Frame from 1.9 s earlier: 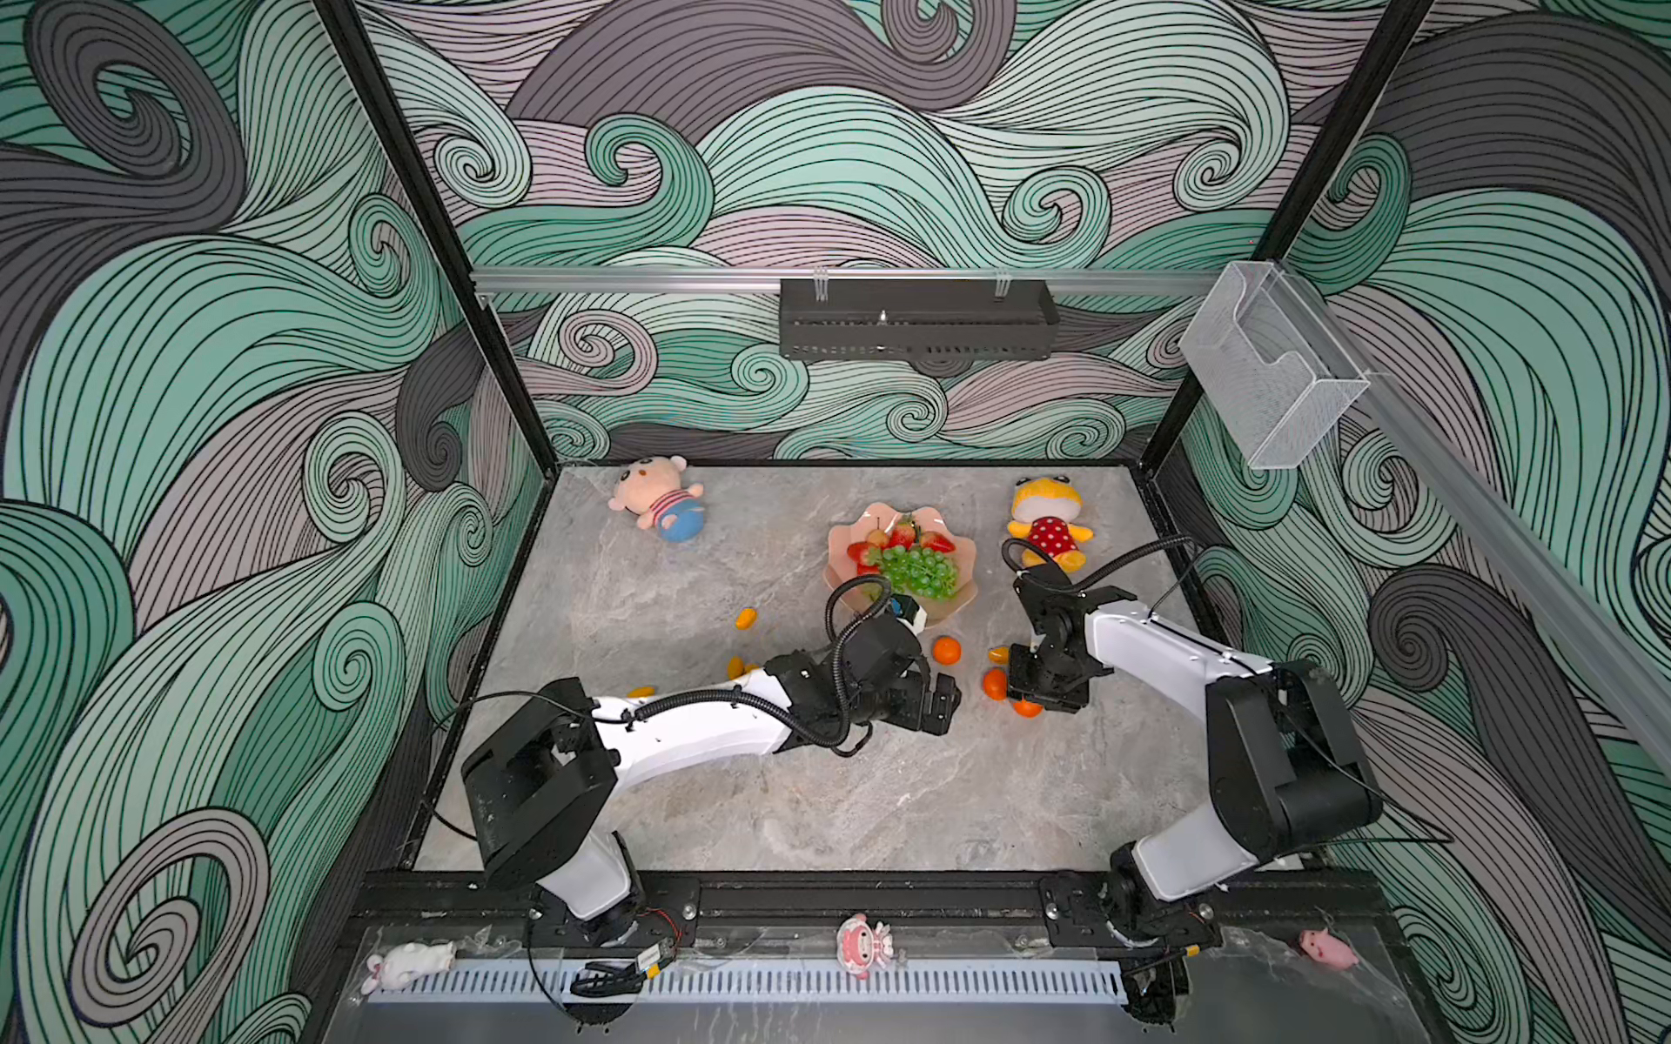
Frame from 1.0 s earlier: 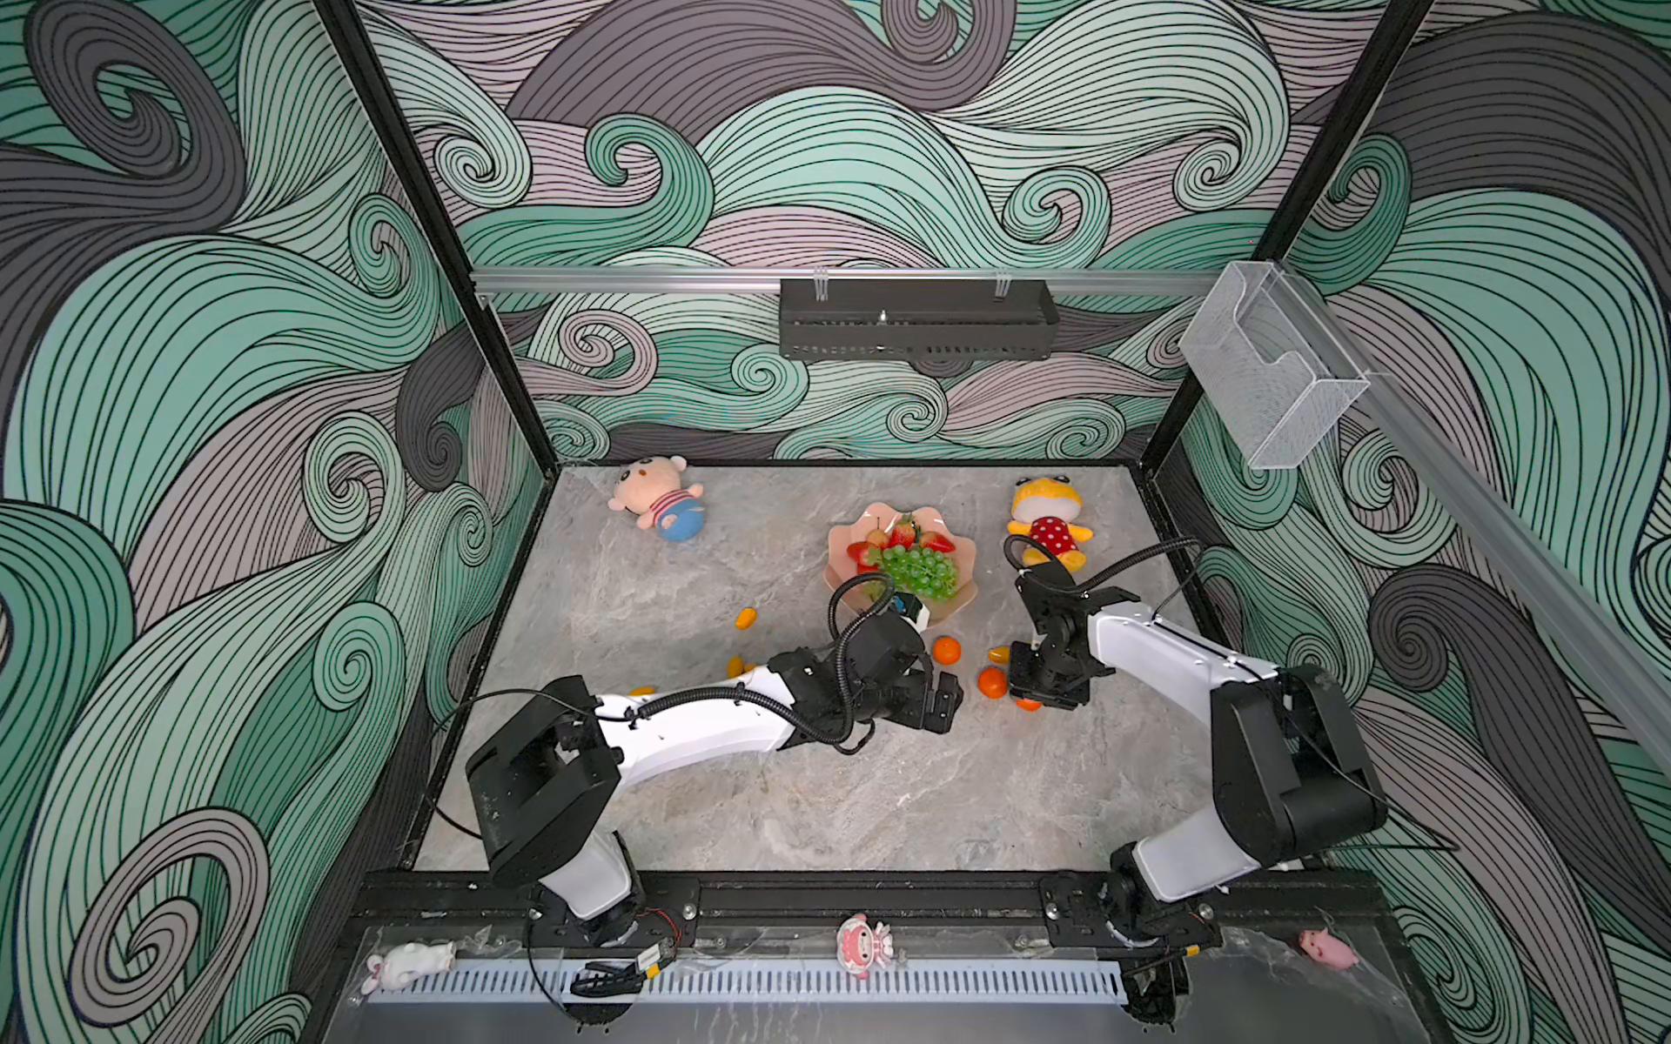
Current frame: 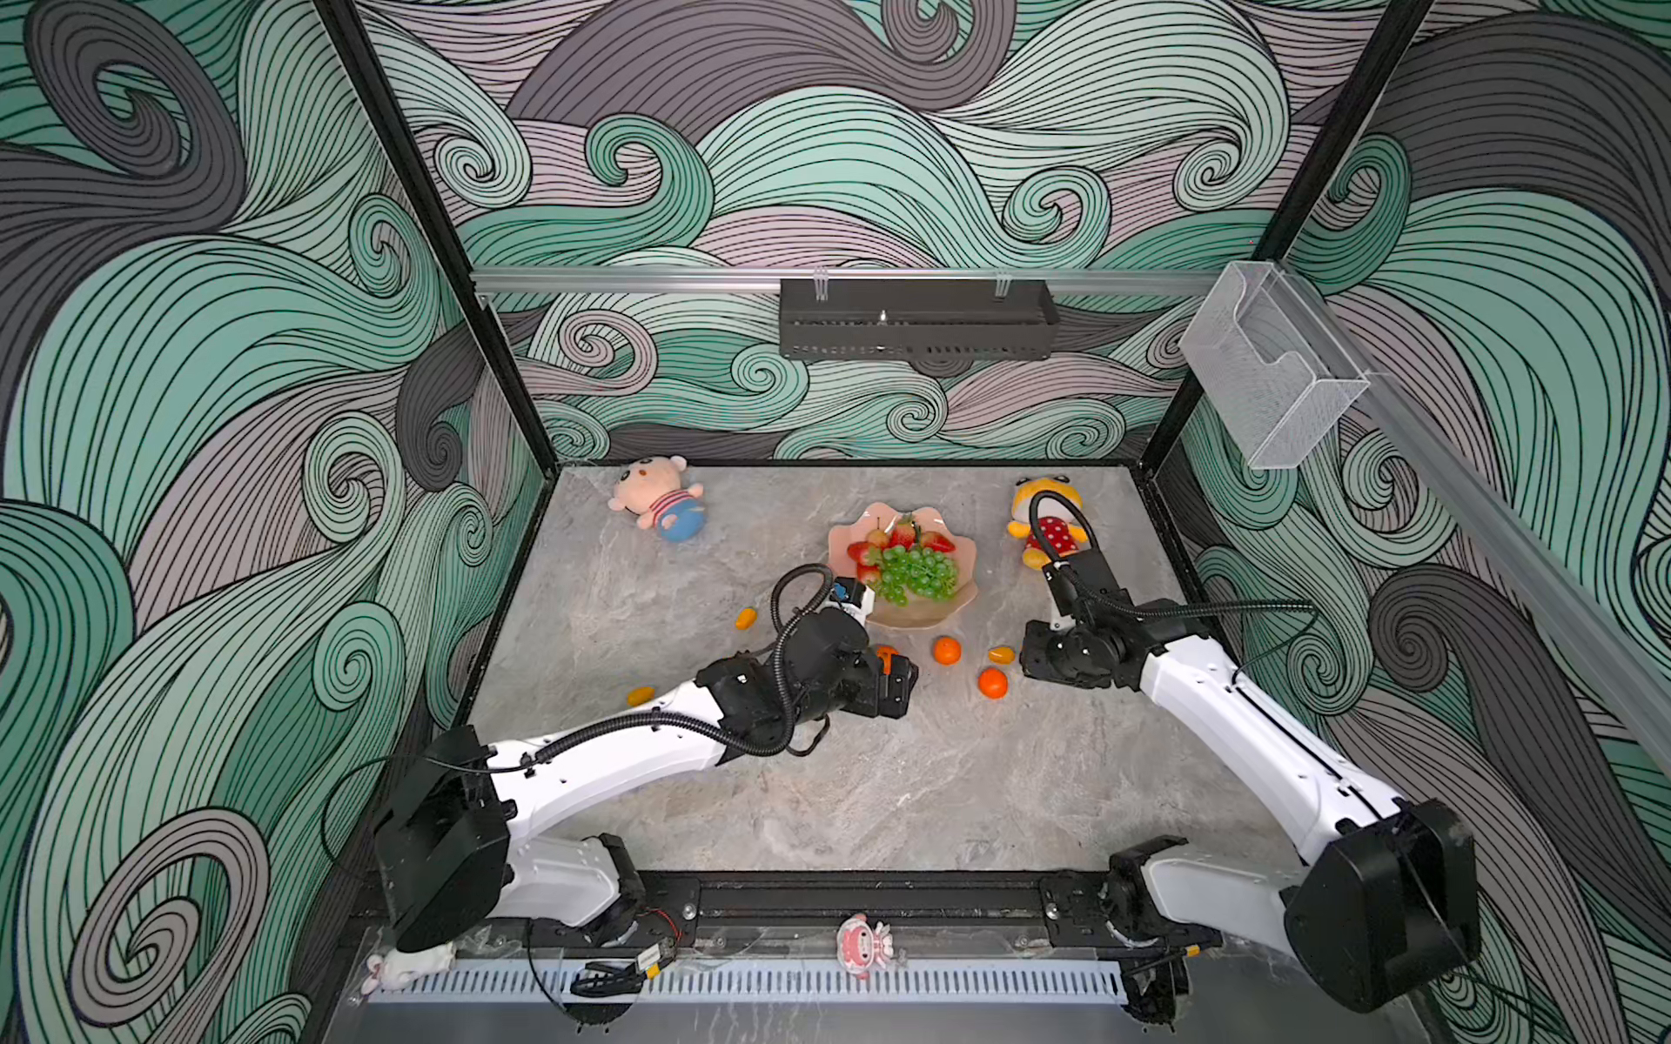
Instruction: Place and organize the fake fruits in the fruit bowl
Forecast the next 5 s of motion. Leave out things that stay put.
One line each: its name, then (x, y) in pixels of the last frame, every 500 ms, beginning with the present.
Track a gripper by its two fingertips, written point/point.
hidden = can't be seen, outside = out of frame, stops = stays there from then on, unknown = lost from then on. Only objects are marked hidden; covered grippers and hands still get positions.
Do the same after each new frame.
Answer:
robot's left gripper: (851, 659)/(916, 671) (820, 630)/(878, 626) (803, 611)/(853, 594) (792, 605)/(834, 580) (791, 604)/(832, 578) (792, 614)/(837, 596) (847, 667)/(902, 669) (876, 668)/(934, 678) stops
robot's right gripper: (1023, 659)/(1049, 664) (966, 627)/(991, 627) (920, 593)/(943, 592) (889, 599)/(910, 597) (887, 607)/(914, 604) (896, 600)/(928, 597) (957, 650)/(993, 650) (981, 658)/(1022, 662) (976, 675)/(1017, 680) stops

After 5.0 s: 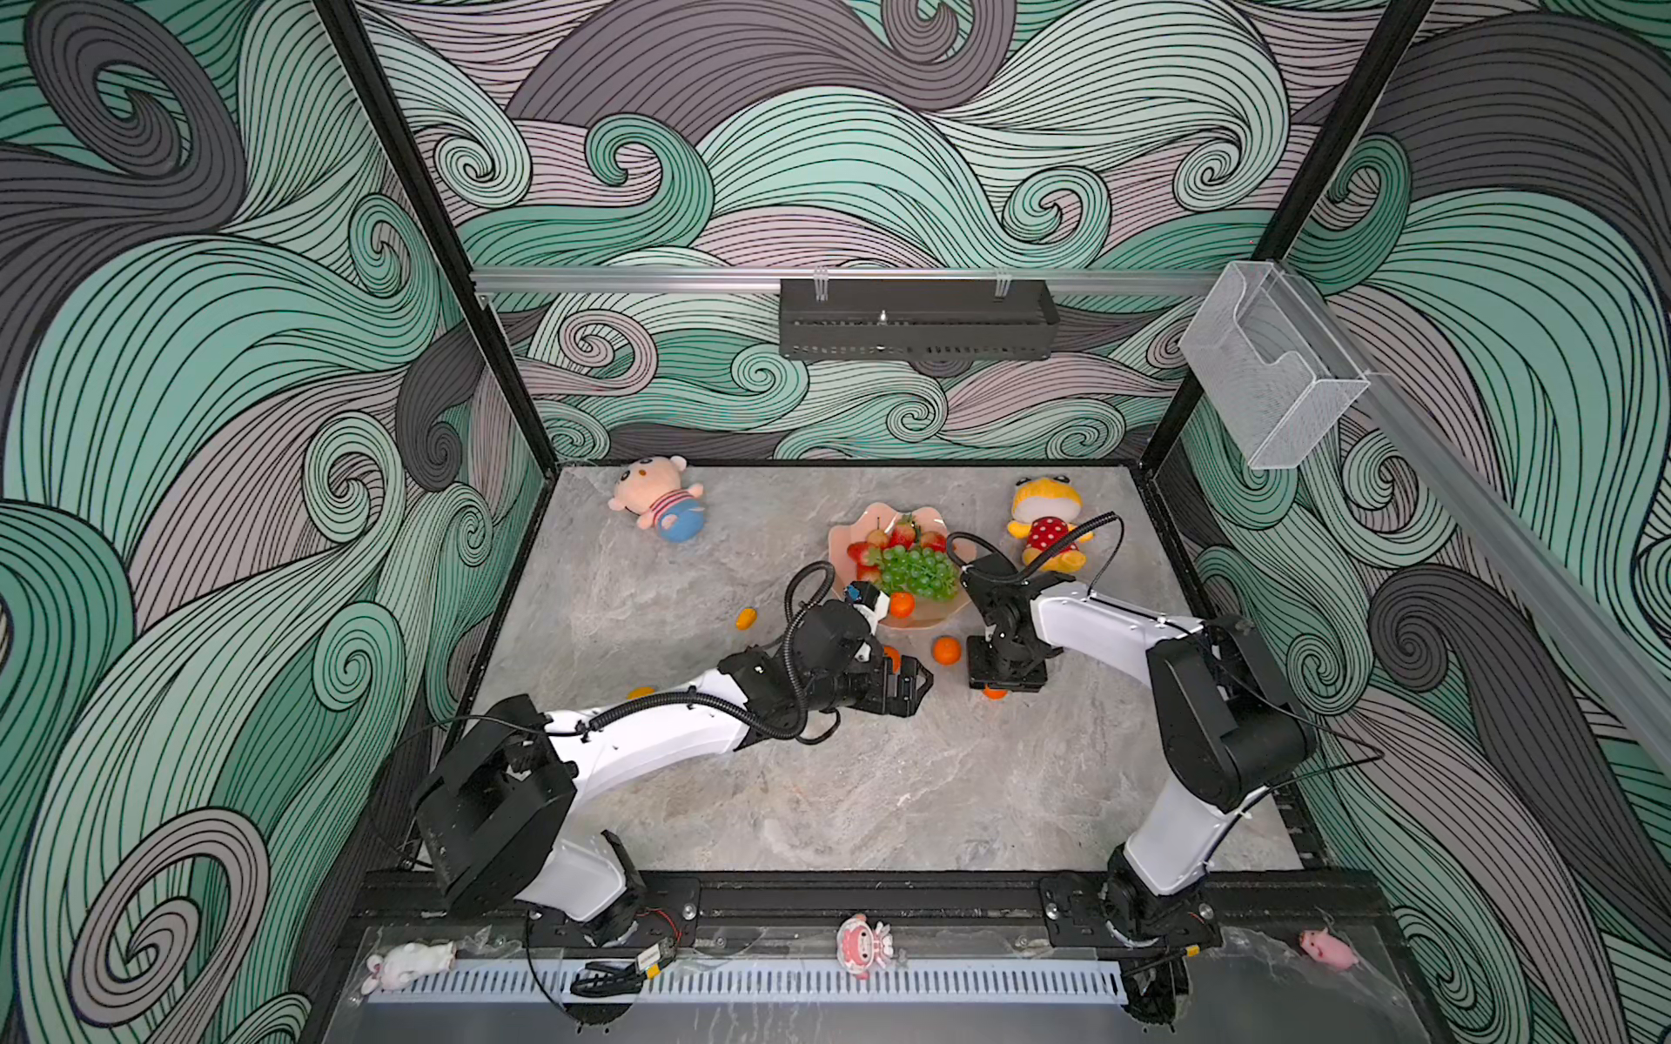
orange tangerine: (992, 681) (996, 676) hidden hidden hidden hidden (927, 608) stops
robot's left gripper: (873, 670)/(932, 681) (871, 670)/(930, 681) (864, 671)/(924, 680) (853, 658)/(913, 662) (814, 635)/(868, 623) (813, 633)/(865, 620) (813, 635)/(866, 622) (819, 634)/(872, 625) (843, 656)/(899, 657) (854, 673)/(911, 679) (862, 677)/(920, 683)
robot's right gripper: (977, 685)/(1010, 687) (981, 679)/(1007, 681) (987, 658)/(1013, 660) (963, 627)/(988, 627) (927, 605)/(950, 603) (913, 602)/(936, 599) (910, 601)/(940, 598) (918, 598)/(950, 595) (953, 612)/(987, 614) (958, 652)/(990, 653) (952, 668)/(985, 671)

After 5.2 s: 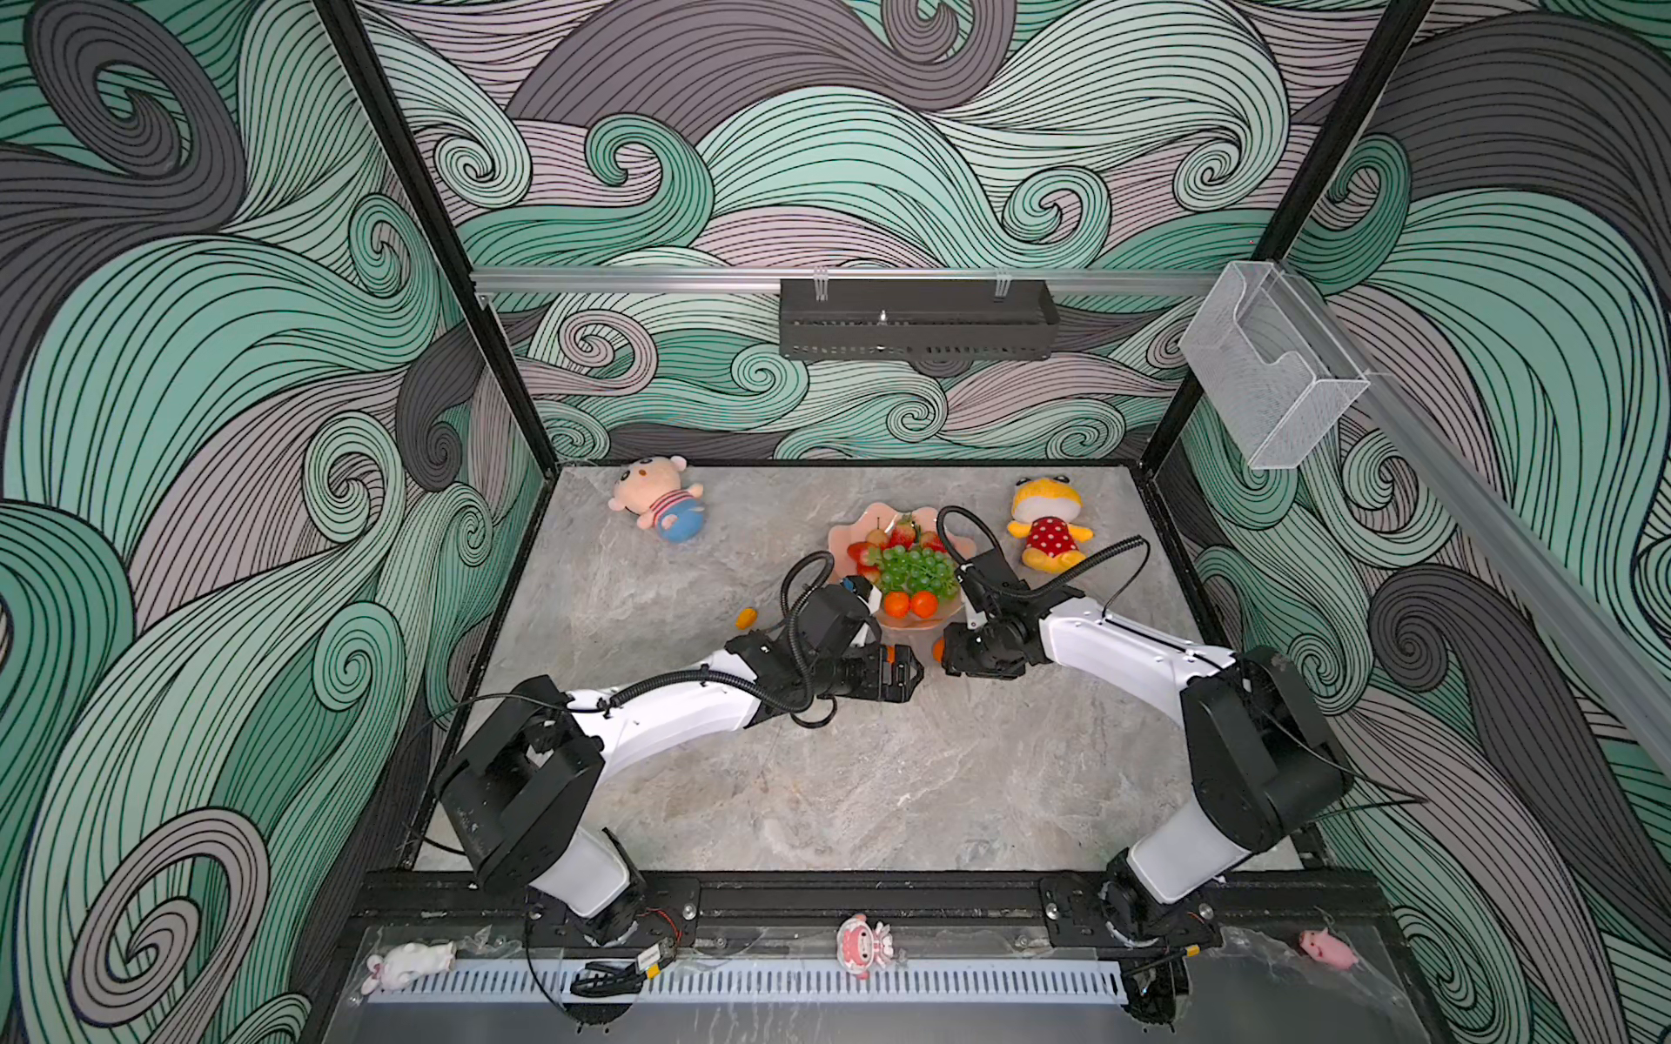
robot's left gripper: (865, 669)/(924, 675) (863, 660)/(922, 665) (861, 659)/(920, 664) (854, 666)/(912, 671) (843, 677)/(900, 680) (828, 662)/(885, 658) (803, 634)/(856, 620) (785, 619)/(833, 598) (762, 622)/(806, 596) (760, 630)/(804, 603) (769, 635)/(815, 613)
robot's right gripper: (943, 663)/(976, 666) (930, 649)/(964, 652) (931, 650)/(960, 652) (942, 656)/(970, 659) (961, 664)/(988, 666) (958, 644)/(984, 645) (920, 599)/(945, 599) (873, 589)/(897, 585) (858, 589)/(882, 582) stops

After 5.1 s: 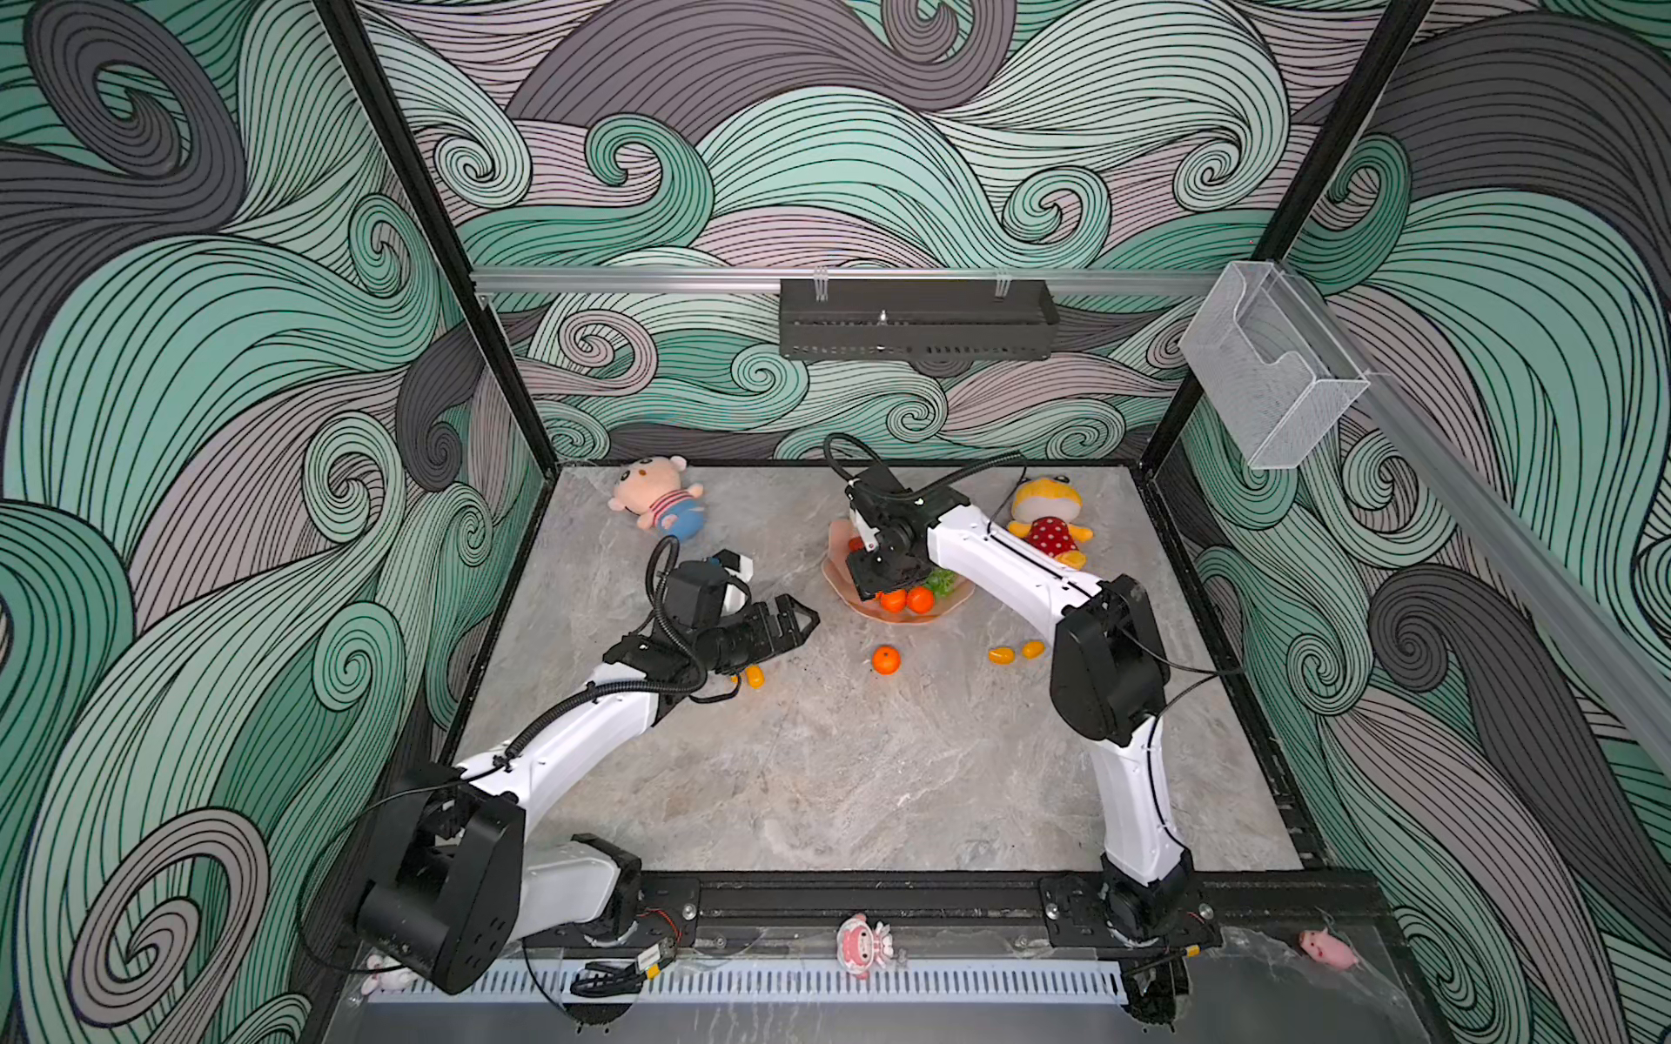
robot's left gripper: (773, 640)/(819, 619) (802, 677)/(854, 665) (795, 693)/(847, 679) (788, 680)/(838, 662) (786, 676)/(833, 655) (786, 675)/(833, 654) (786, 676)/(833, 655) (784, 678)/(831, 658) (800, 700)/(850, 686) (820, 669)/(871, 655) (829, 629)/(878, 612)
robot's right gripper: (859, 588)/(892, 578) (882, 608)/(917, 598) (876, 661)/(911, 651) (872, 665)/(907, 655) (872, 662)/(907, 652) (871, 664)/(903, 655) (873, 664)/(900, 657) (884, 674)/(907, 668) (907, 688)/(930, 683) (931, 662)/(954, 659) (923, 596)/(947, 594)

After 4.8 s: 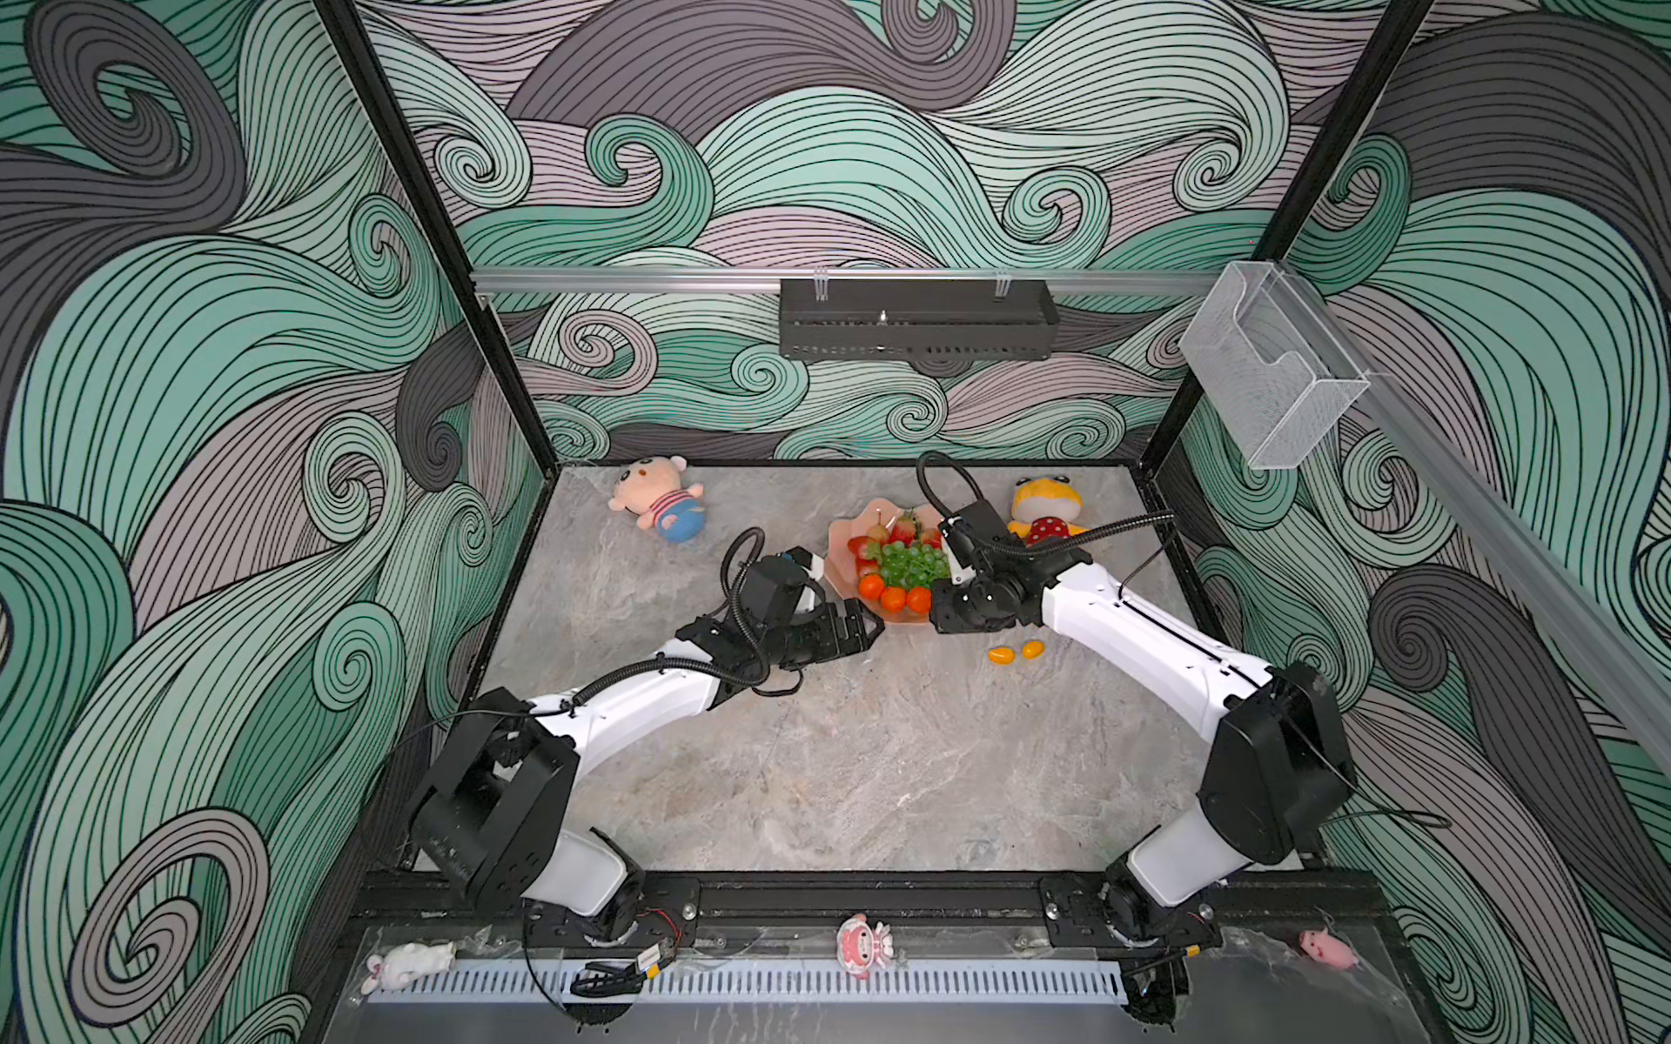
robot's left gripper: (832, 640)/(883, 625) (819, 614)/(866, 593) (818, 612)/(864, 591) (817, 611)/(863, 590) (814, 611)/(861, 590) (757, 637)/(811, 615) (736, 660)/(792, 636) (732, 661)/(788, 637) (662, 672)/(724, 642) (616, 693)/(672, 653) (607, 710)/(646, 670)
robot's right gripper: (933, 617)/(957, 616) (906, 592)/(928, 590) (887, 601)/(909, 598) (887, 607)/(914, 603) (890, 605)/(920, 600) (888, 605)/(909, 600) (894, 607)/(907, 604) (894, 610)/(907, 607) (858, 599)/(883, 592) (796, 630)/(821, 618) (733, 662)/(755, 647)

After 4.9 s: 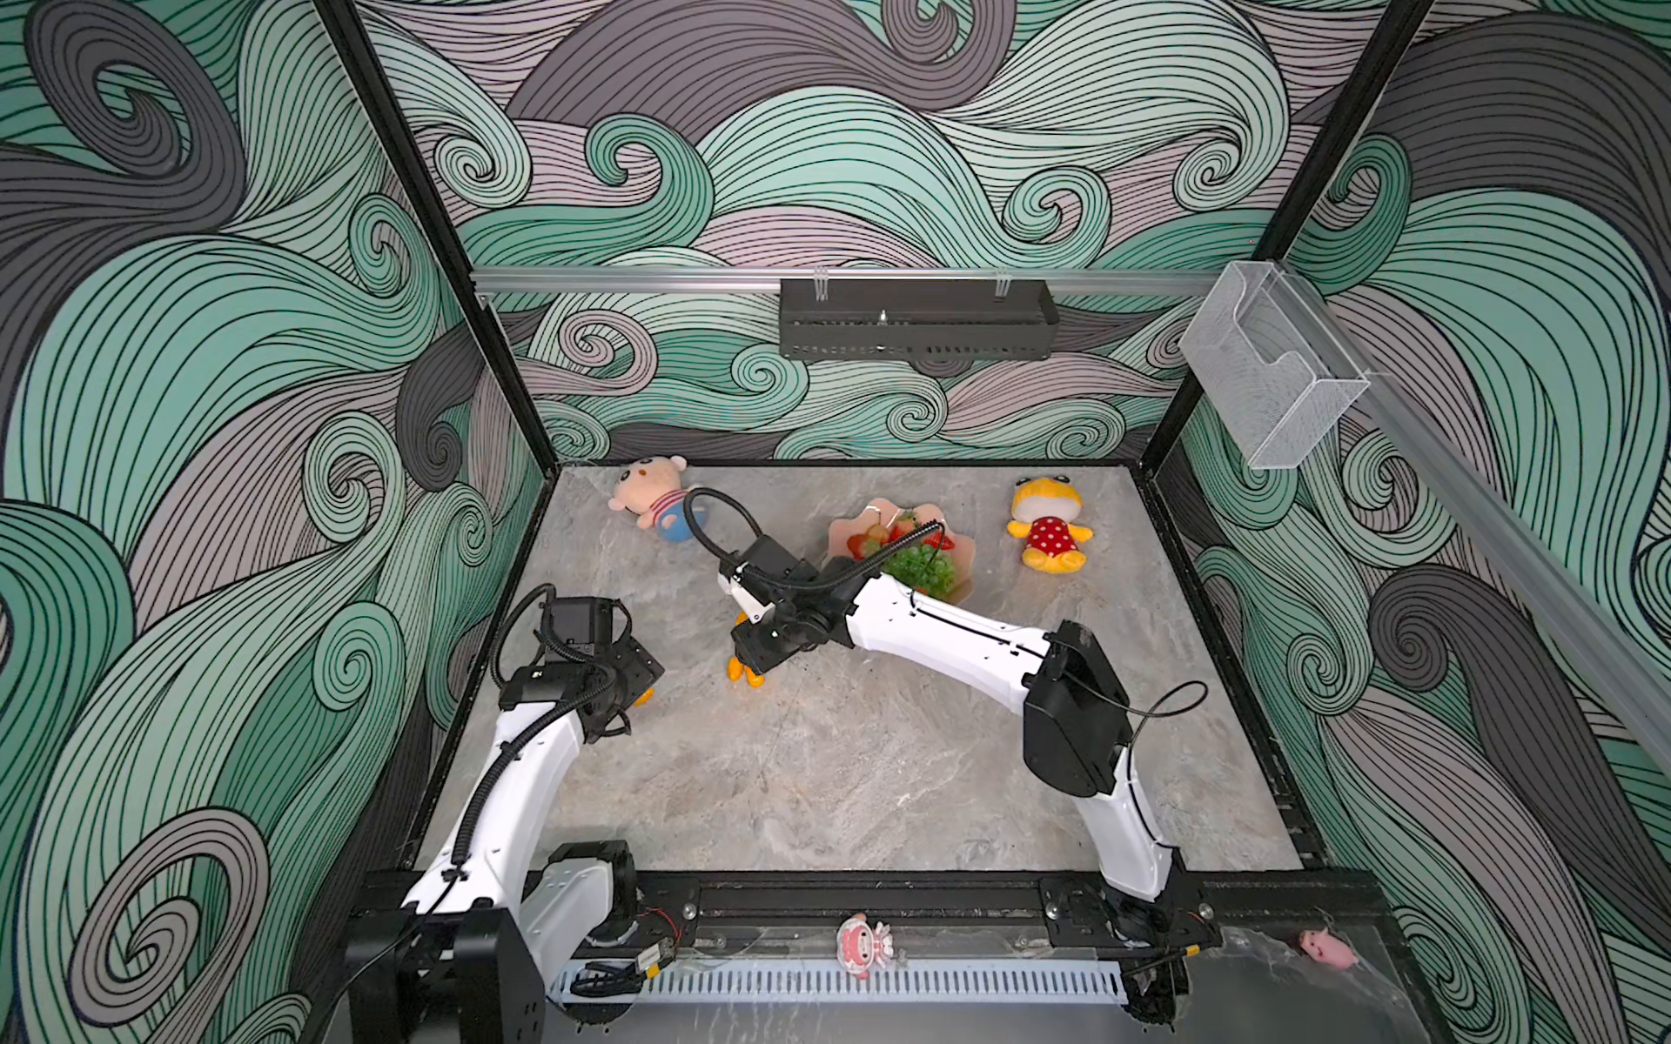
small yellow kumquat: (640, 697) (640, 697) (640, 697) (640, 697) (644, 695) (647, 691) (654, 678) hidden (812, 585) hidden hidden
robot's left gripper: (605, 709)/(647, 666) (617, 716)/(650, 682) (613, 714)/(639, 679) (628, 706)/(648, 674) (634, 705)/(647, 681) (641, 697)/(648, 684) (645, 678)/(653, 667) (722, 626)/(732, 617) (799, 579)/(810, 574) (842, 564)/(853, 561) (840, 564)/(852, 562)
robot's right gripper: (739, 656)/(762, 642) (751, 671)/(772, 655) (805, 668)/(828, 652) (840, 671)/(866, 651) (839, 666)/(865, 645) (841, 667)/(867, 647) (868, 665)/(896, 650) (905, 632)/(933, 630) (931, 602)/(957, 608) (933, 560)/(958, 568) (939, 558)/(963, 566)

